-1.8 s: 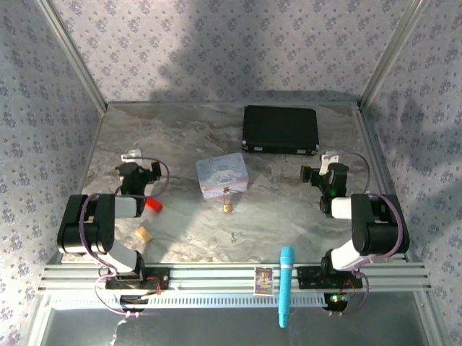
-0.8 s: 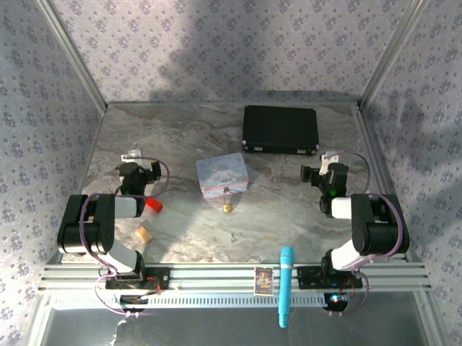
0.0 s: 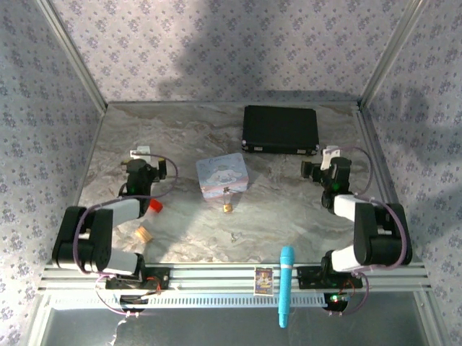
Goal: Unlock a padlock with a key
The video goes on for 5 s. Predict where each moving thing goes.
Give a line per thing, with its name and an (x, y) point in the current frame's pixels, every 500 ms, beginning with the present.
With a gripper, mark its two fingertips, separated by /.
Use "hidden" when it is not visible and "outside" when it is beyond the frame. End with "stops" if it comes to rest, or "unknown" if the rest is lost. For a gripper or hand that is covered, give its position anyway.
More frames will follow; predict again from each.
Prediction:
small silver key: (233, 237) (233, 237) (233, 237) hidden hidden hidden hidden (237, 219) hidden hidden hidden
robot's left gripper: (133, 159)/(158, 157) (144, 159)/(166, 150) (193, 198)/(212, 191) (196, 213)/(214, 205) (195, 215)/(213, 207) (194, 216)/(212, 207) (204, 212)/(216, 205) (217, 213)/(223, 202) (227, 206)/(228, 198) (226, 202)/(226, 201) (225, 201)/(225, 201)
robot's right gripper: (310, 159)/(335, 159) (306, 148)/(330, 153) (249, 202)/(267, 201) (228, 233)/(241, 231) (225, 237)/(235, 235) (232, 237)/(235, 236) (239, 233)/(239, 233) (240, 215)/(240, 215) (227, 204)/(227, 204) stops

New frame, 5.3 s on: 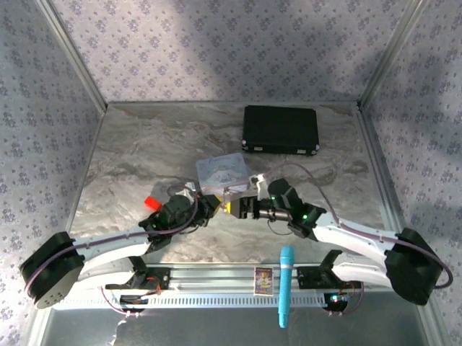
small silver key: (225, 207) (228, 190) (223, 191) (223, 189) (224, 189) (228, 192) (243, 201) (249, 204) (250, 206) (250, 205) (246, 203)
robot's left gripper: (223, 198)/(223, 198) (226, 178)/(226, 178) (227, 177)/(227, 177) (226, 176)/(226, 176) (226, 176)/(226, 176) (220, 182)/(224, 174) (214, 192)/(229, 187) (224, 201)/(238, 199) (227, 203)/(237, 201) (228, 202)/(233, 201) (227, 200)/(228, 199)
robot's right gripper: (228, 201)/(239, 199) (230, 184)/(234, 183) (225, 187)/(226, 186) (226, 184)/(227, 184) (227, 183)/(227, 183) (230, 186)/(230, 186) (245, 196)/(245, 196) (252, 202)/(252, 202) (254, 205)/(254, 205) (254, 203)/(254, 203) (248, 199)/(248, 199)

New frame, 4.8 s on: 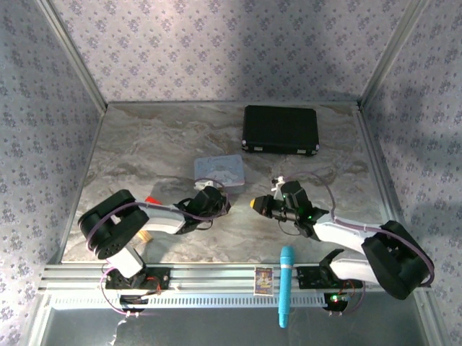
small silver key: (250, 203) (239, 203) (236, 206) (234, 208) (232, 209) (231, 207) (229, 207) (228, 206) (226, 205) stops
robot's left gripper: (228, 202)/(230, 201) (228, 195)/(230, 194) (229, 191)/(230, 190) (227, 194)/(228, 193) (226, 197)/(227, 196) (226, 197)/(227, 195) (226, 197)/(227, 195) (225, 196)/(226, 195) (223, 195)/(224, 193) (226, 195)/(227, 194) (227, 195)/(228, 193)
robot's right gripper: (252, 200)/(252, 200) (240, 200)/(241, 200) (238, 204)/(238, 204) (231, 205)/(231, 205) (233, 207)/(233, 207) (232, 206)/(232, 206) (230, 206)/(230, 207) (229, 206)/(229, 206) (227, 204)/(227, 204) stops

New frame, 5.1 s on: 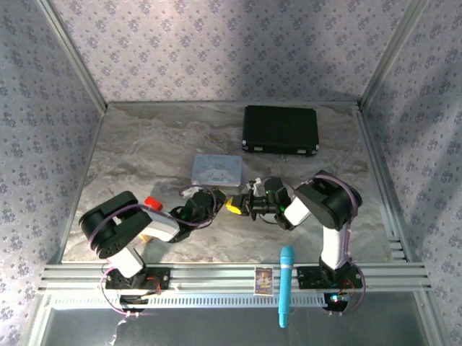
light blue and pink tin box: (217, 174) (218, 176) (221, 180) (221, 181) (222, 181) (222, 180) (224, 180) (224, 180) (224, 180) (220, 180) (216, 178)
small silver key: (226, 203) (228, 207) (231, 213) (228, 216) (227, 216) (228, 216) (232, 215) (232, 216) (231, 218) (220, 220) (211, 220)
robot's left gripper: (226, 195)/(227, 194) (228, 199)/(229, 197) (230, 205)/(231, 203) (229, 206)/(230, 205) (229, 207)/(231, 205) (230, 207)/(231, 205) (232, 205)/(234, 203) (231, 207)/(233, 205) (231, 208)/(233, 206) (223, 208)/(225, 207) (212, 208)/(215, 208)
robot's right gripper: (226, 200)/(226, 200) (227, 203)/(231, 207) (233, 197)/(252, 197) (233, 215)/(241, 207) (228, 216)/(232, 211) (228, 214)/(229, 213) (232, 213)/(232, 212) (235, 207)/(243, 203) (244, 185)/(261, 184) (238, 178)/(250, 177) (236, 177)/(248, 176)

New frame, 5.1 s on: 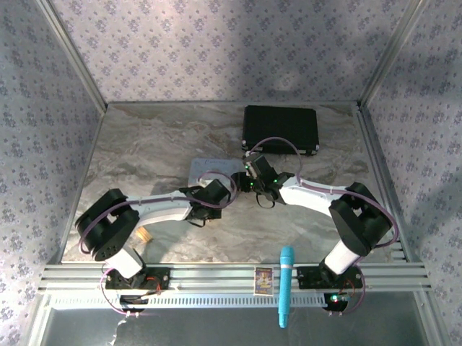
robot's left gripper: (212, 208)/(215, 208) (209, 209)/(214, 210) (207, 210)/(212, 211) (205, 214)/(209, 216) (206, 215)/(210, 216) (207, 214)/(219, 218) (196, 198)/(221, 196) (187, 191)/(207, 183) (180, 202)/(198, 190) stops
robot's right gripper: (236, 177)/(248, 176) (235, 175)/(248, 175) (235, 175)/(248, 175) (234, 175)/(247, 175) (234, 174)/(247, 174) (234, 174)/(247, 174) (239, 171)/(262, 169) (219, 198)/(234, 193) (200, 207)/(214, 201) (208, 210)/(219, 205) (211, 210)/(222, 206)

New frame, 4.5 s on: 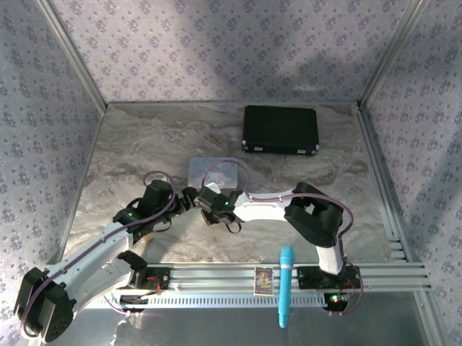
brass padlock: hidden hidden (216, 206) (219, 207) (225, 207) (230, 208) (234, 207) (236, 204) (239, 201) (242, 199) (251, 199)
small silver key: hidden hidden hidden hidden hidden (232, 221) (236, 220) (238, 215) (239, 210) (241, 209) (250, 210)
robot's left gripper: (179, 205)/(197, 193) (180, 204)/(198, 192) (180, 204)/(198, 192) (180, 204)/(198, 192) (178, 182)/(199, 179) (214, 171)/(227, 184) (221, 185)/(227, 194) (221, 183)/(226, 191) (223, 184)/(227, 191) (221, 183)/(227, 191) (204, 179)/(215, 192)
robot's right gripper: (208, 210)/(219, 205) (212, 210)/(222, 206) (214, 208)/(223, 206) (216, 208)/(222, 206) (224, 208)/(226, 207) (231, 209)/(233, 209) (235, 207)/(236, 207) (233, 199)/(234, 200) (236, 189)/(237, 190) (239, 191)/(240, 191) (250, 199)/(251, 200)

